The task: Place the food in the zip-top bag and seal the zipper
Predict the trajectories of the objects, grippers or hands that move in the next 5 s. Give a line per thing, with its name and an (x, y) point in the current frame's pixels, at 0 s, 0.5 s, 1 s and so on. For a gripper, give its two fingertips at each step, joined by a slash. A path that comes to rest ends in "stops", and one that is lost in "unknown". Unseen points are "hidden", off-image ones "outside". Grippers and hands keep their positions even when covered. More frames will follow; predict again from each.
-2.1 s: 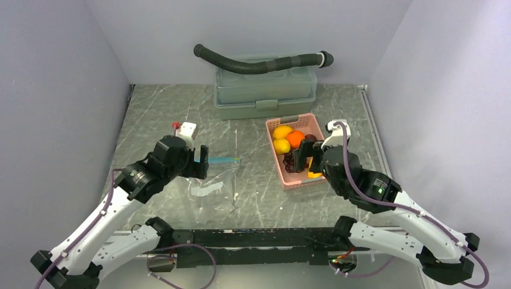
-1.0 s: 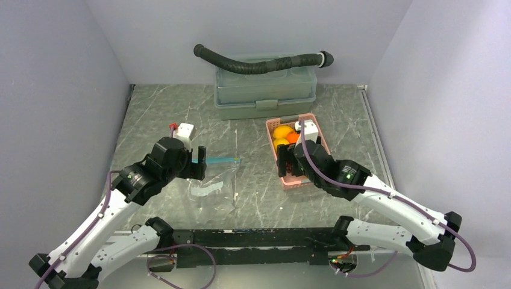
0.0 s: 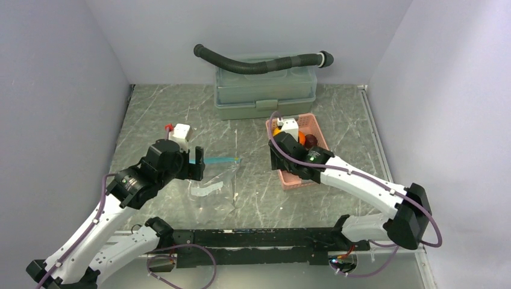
pink plastic basket: (298, 151) (298, 151) (298, 151) (300, 152) (308, 159) stops
yellow lemon: (283, 133) (283, 133) (283, 133) (284, 134) (292, 140) (295, 142) stops
round orange: (296, 139) (296, 139) (296, 139) (298, 140) (307, 148) stops
dark red plum: (311, 141) (311, 141) (311, 141) (313, 143) (320, 150) (323, 152) stops
bunch of dark grapes: hidden (294, 162) hidden hidden hidden hidden (306, 172) hidden (306, 172) stops
yellow bell pepper: hidden (315, 169) (315, 169) (317, 171) (323, 179) (325, 181) (327, 181) (327, 181) hidden hidden (327, 181)
robot's left gripper: (179, 160)/(204, 165) (179, 160)/(204, 165) (180, 161)/(204, 166) (180, 161)/(204, 166) (180, 161)/(205, 166) (180, 161)/(205, 166) (180, 161)/(204, 166) (177, 160)/(202, 165) (172, 160)/(198, 163) stops
robot's right gripper: (275, 160)/(287, 158) (274, 160)/(283, 159) (277, 164)/(281, 164) (280, 166)/(281, 166) (287, 174)/(288, 174) (282, 174)/(289, 175) (267, 166)/(279, 165) (243, 174)/(258, 170) (221, 186)/(240, 179) (212, 193)/(232, 186) (210, 196)/(229, 190)

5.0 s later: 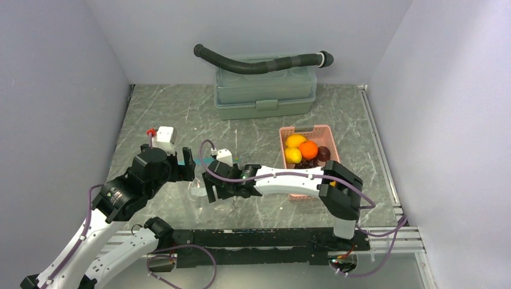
clear zip-top bag with blue zipper: (212, 188) (213, 188) (208, 194) (222, 187) (237, 180) (238, 177) (236, 183) (235, 183) stops
robot's left gripper: (169, 161)/(195, 163) (169, 161)/(195, 163) (170, 161)/(196, 163) (172, 161)/(197, 163) (178, 162)/(202, 165) (191, 163)/(212, 167) (201, 165)/(218, 170) (206, 169)/(218, 173) (210, 171)/(217, 174) (213, 175)/(213, 175) (211, 177)/(211, 177)
robot's right gripper: (210, 196)/(229, 190) (218, 195)/(222, 194) (228, 193)/(228, 193) (242, 187)/(242, 187) (257, 182)/(257, 182) (265, 181)/(265, 181) (263, 185)/(263, 185) stops

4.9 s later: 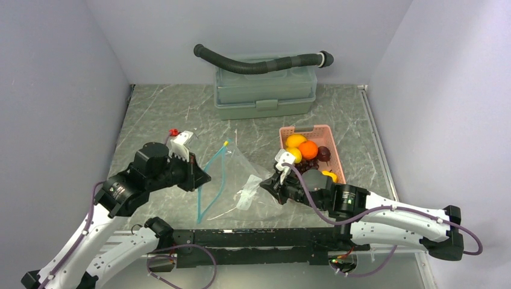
clear zip-top bag with blue zipper: (234, 186) (219, 174) (204, 168) (199, 162) (200, 159) (201, 157) (202, 158) (208, 161) (214, 162) (223, 157) (220, 157)
robot's left gripper: (211, 177)/(211, 177) (206, 167)/(206, 167) (191, 161)/(191, 161) (191, 154)/(191, 154) (190, 151)/(190, 151) (192, 148)/(192, 148) (193, 149)/(193, 149) (186, 149)/(186, 149) (189, 149)/(189, 149) (200, 153)/(200, 153) (197, 152)/(197, 152)
robot's right gripper: (261, 183)/(261, 183) (256, 181)/(265, 171) (254, 169)/(271, 156) (232, 156)/(252, 147) (204, 151)/(224, 148) (200, 152)/(215, 151) (208, 149)/(209, 149) (222, 156)/(222, 156) (234, 159)/(234, 159) (208, 146)/(208, 145) (233, 143)/(233, 143)

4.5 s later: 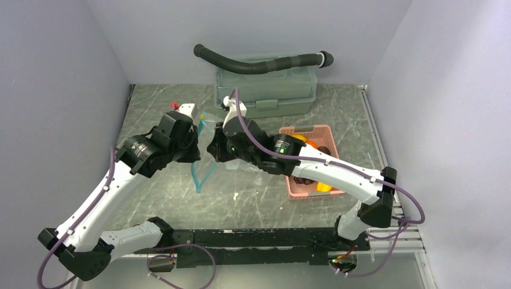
clear zip-top bag with blue zipper: (223, 156) (221, 157) (218, 158) (210, 161) (211, 162) (213, 161) (210, 164) (204, 167) stops
robot's left gripper: (199, 153)/(199, 153) (198, 152)/(198, 152) (192, 146)/(192, 146) (189, 144)/(189, 144) (190, 149)/(190, 149) (195, 151)/(195, 151) (199, 153)/(199, 153) (203, 154)/(203, 154) (203, 159)/(203, 159) stops
robot's right gripper: (209, 148)/(209, 148) (231, 143)/(231, 143) (247, 154)/(247, 154) (238, 159)/(239, 159) (233, 160)/(233, 160) (237, 164)/(243, 164) (249, 153)/(260, 154) (278, 151)/(295, 152) (299, 148)/(320, 150) (300, 150)/(321, 153) (292, 152)/(311, 156)

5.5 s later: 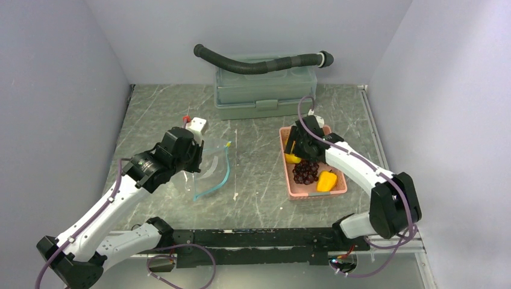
oblong yellow mango: (293, 155) (293, 155) (295, 152) (296, 147) (280, 145) (247, 156) (225, 165) (215, 165) (213, 159) (211, 156) (184, 175)
robot's right gripper: (287, 151)/(303, 156) (288, 151)/(300, 155) (291, 147)/(303, 151) (294, 143)/(306, 147) (279, 144)/(290, 146) (248, 157)/(258, 155) (222, 166)/(233, 164) (209, 164)/(222, 164) (209, 157)/(222, 159) (207, 155)/(219, 158) (202, 155)/(218, 158)

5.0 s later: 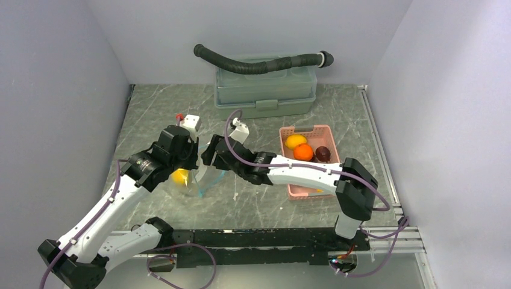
yellow bell pepper: (327, 181) hidden hidden hidden (327, 181) (327, 181) (326, 182) (326, 181) (326, 177) (326, 173) (323, 165)
robot's right gripper: (203, 155)/(218, 158) (212, 155)/(227, 157) (236, 149)/(253, 149) (271, 145)/(292, 145) (298, 146)/(322, 149) (315, 160)/(338, 169) (322, 172)/(345, 182) (319, 175)/(341, 184) (322, 177)/(336, 183) (325, 171)/(338, 178) (319, 152)/(333, 159)

